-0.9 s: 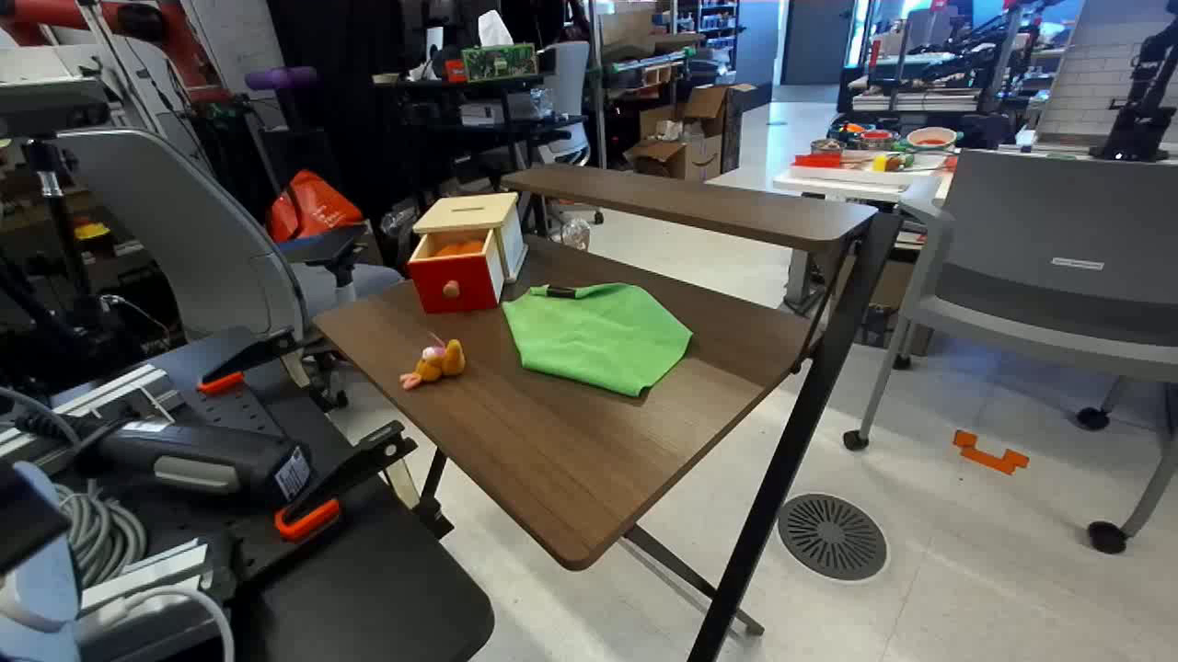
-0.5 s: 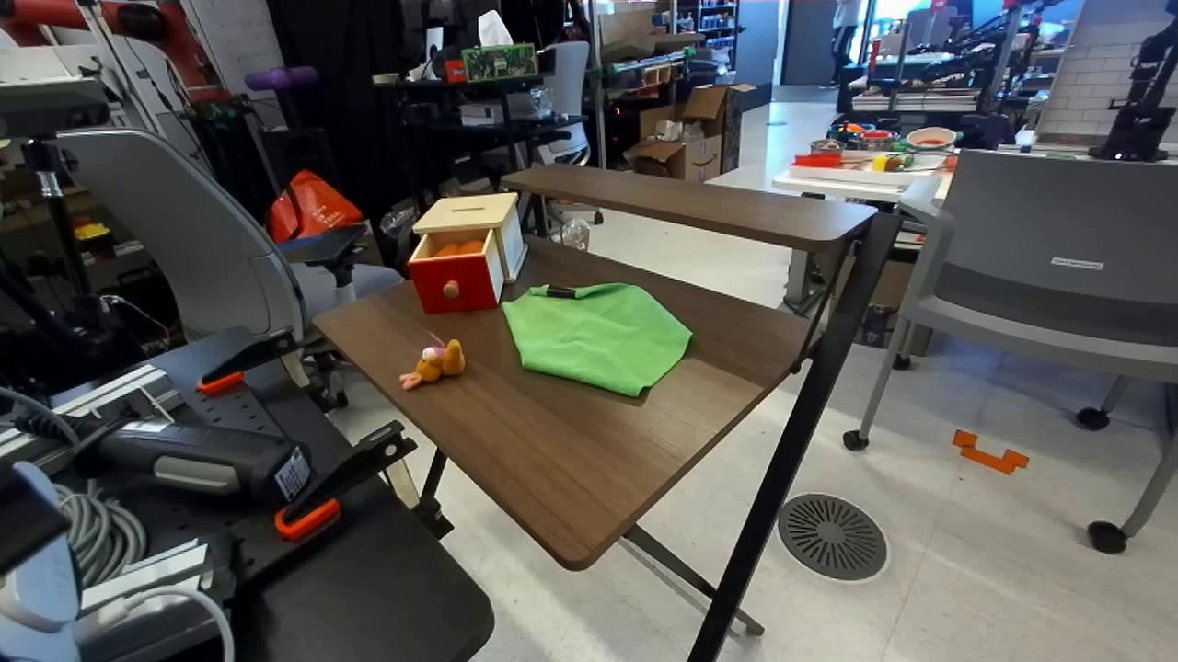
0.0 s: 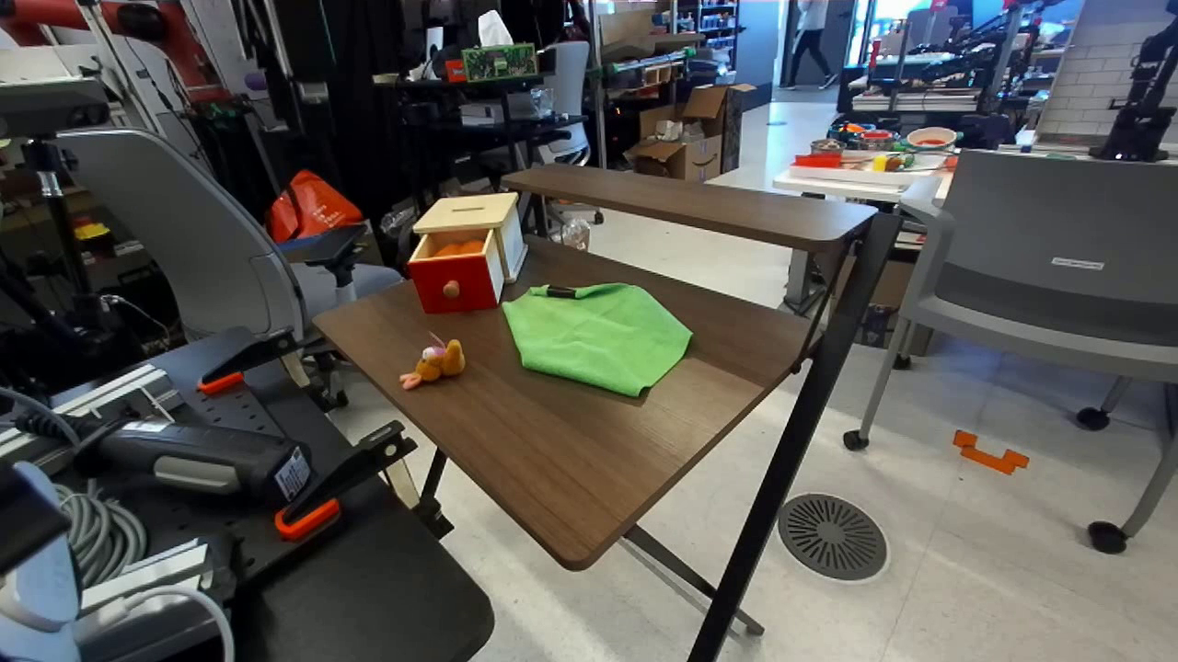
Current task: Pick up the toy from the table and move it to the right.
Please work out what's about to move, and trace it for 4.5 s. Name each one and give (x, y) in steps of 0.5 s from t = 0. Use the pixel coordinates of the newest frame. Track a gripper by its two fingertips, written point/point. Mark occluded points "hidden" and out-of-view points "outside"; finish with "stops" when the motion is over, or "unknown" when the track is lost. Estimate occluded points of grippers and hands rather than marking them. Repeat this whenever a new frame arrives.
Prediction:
orange plush bunny: (436, 364) (436, 364) (436, 364) (436, 364) (449, 361) (496, 344) (551, 359) (585, 398) (593, 428) (600, 456)
gripper: (320, 130)/(292, 115) (366, 263)/(339, 239) (412, 348)/(386, 318) (448, 372)/(424, 345) (460, 371)/(452, 360) (497, 346)/(492, 340) (573, 361)/(568, 355) (598, 428)/(593, 420) (609, 470)/(594, 443) (616, 416)/(584, 367)

